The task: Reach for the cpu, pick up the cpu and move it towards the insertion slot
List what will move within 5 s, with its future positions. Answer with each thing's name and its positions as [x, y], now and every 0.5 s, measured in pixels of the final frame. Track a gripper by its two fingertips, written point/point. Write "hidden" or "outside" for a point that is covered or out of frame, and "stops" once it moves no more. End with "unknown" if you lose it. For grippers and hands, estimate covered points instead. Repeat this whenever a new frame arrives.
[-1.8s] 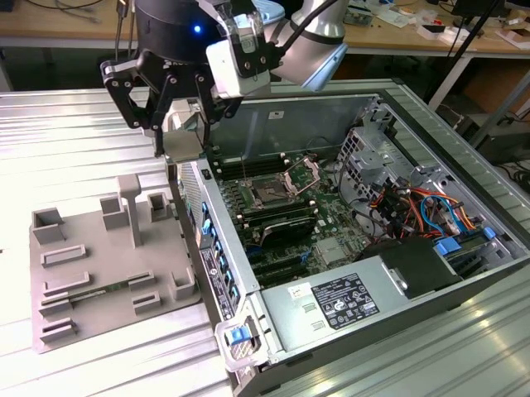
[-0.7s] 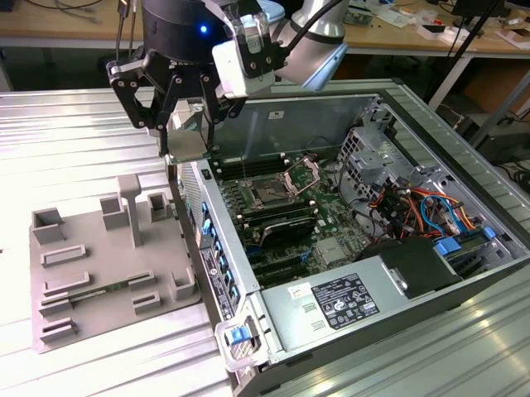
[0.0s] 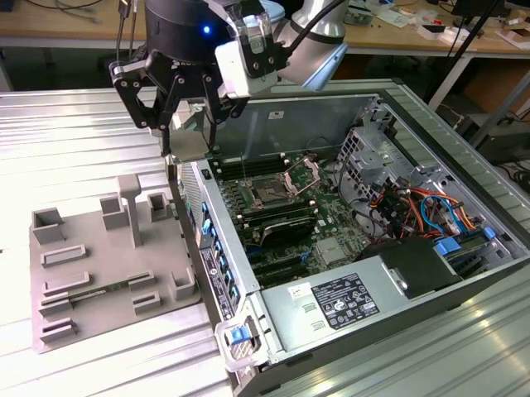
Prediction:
square silver CPU: [189, 145] [190, 145] [191, 145] [192, 145] [193, 145] [194, 145] [198, 146] [201, 147] stops
gripper: [206, 143]/[168, 148] [207, 143]/[169, 149] [208, 143]/[170, 149] [209, 143]/[172, 149] [210, 143]/[172, 149] [210, 144]/[173, 149] [213, 145]/[176, 150] [216, 146]/[180, 151] stops

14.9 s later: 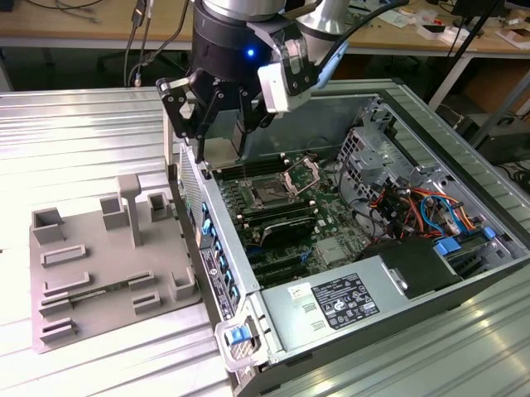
square silver CPU: [220, 152] [221, 152] [223, 152] [225, 152] [227, 152] [229, 152] [230, 152] [232, 152] [234, 152] stops
gripper: [235, 151]/[201, 156] [236, 151]/[202, 156] [237, 151]/[204, 156] [239, 151]/[206, 156] [241, 151]/[208, 156] [243, 151]/[210, 156] [244, 151]/[211, 156] [246, 151]/[213, 156] [247, 151]/[215, 156] stops

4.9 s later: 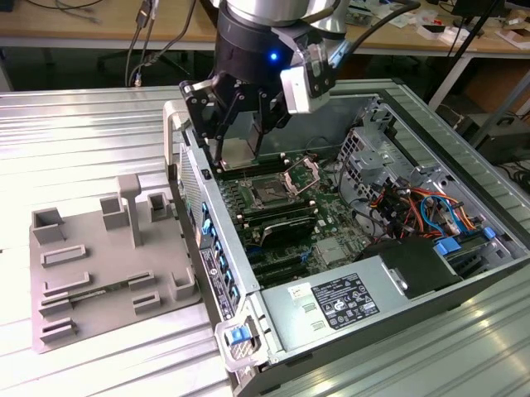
square silver CPU: [237, 152] [238, 152] [239, 153] [240, 153] [242, 153] [243, 153] [245, 153] [247, 153] [249, 153] [252, 153] [256, 153]
gripper: [250, 151]/[218, 156] [252, 151]/[220, 156] [253, 151]/[221, 156] [253, 151]/[221, 156] [254, 151]/[223, 156] [255, 151]/[224, 156] [256, 151]/[224, 156] [258, 151]/[226, 156] [261, 151]/[230, 156] [264, 151]/[233, 156] [267, 151]/[237, 156]

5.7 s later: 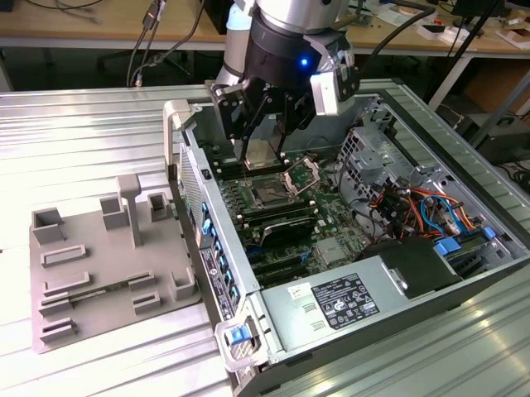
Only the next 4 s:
square silver CPU: [260, 153] [262, 153] [264, 153] [266, 153] [268, 153] [269, 152] [270, 153] stops
gripper: [272, 151]/[242, 156] [274, 151]/[244, 156] [276, 150]/[246, 155] [278, 150]/[248, 155] [280, 151]/[250, 155] [280, 149]/[250, 153] [280, 150]/[251, 155] [282, 151]/[253, 155] [284, 151]/[256, 156]

